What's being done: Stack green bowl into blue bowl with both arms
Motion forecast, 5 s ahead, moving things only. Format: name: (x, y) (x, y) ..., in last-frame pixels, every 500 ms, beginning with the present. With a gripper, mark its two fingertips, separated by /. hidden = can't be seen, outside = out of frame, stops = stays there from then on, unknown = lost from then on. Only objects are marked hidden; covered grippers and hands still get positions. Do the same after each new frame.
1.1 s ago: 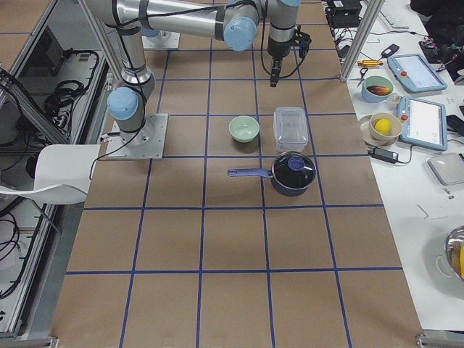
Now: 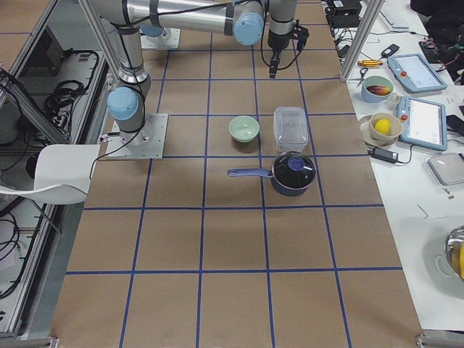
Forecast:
green bowl: (244, 129) (244, 129) (244, 129) (244, 129) (244, 129) (244, 129) (246, 129) (247, 128) (256, 111) (272, 79) (269, 67)
right gripper (near arm): (272, 78)/(273, 75) (271, 79)/(273, 76) (270, 80)/(271, 77) (267, 83)/(269, 79) (264, 91)/(267, 87) (260, 138)/(261, 133) (256, 140)/(257, 135) (252, 141)/(254, 137) (257, 125)/(259, 121) (270, 92)/(272, 88) (266, 78)/(268, 75)
left gripper (far arm): outside outside outside outside outside (257, 62)/(257, 58) (263, 59)/(262, 54) (269, 55)/(268, 50) outside outside outside

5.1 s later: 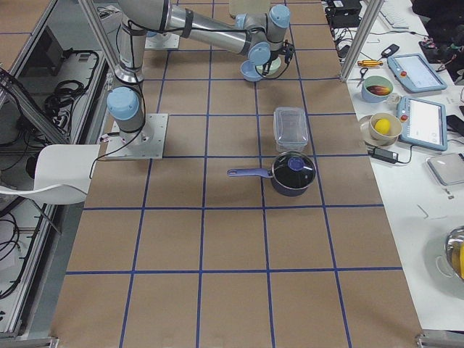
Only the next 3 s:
green bowl: (268, 65) (256, 64) (254, 66) stops
right gripper (near arm): (264, 75)/(266, 72) (255, 72)/(257, 69) (257, 70)/(257, 67) (260, 68)/(259, 64) (260, 66)/(259, 62) (254, 64)/(254, 61) (248, 63)/(250, 59)

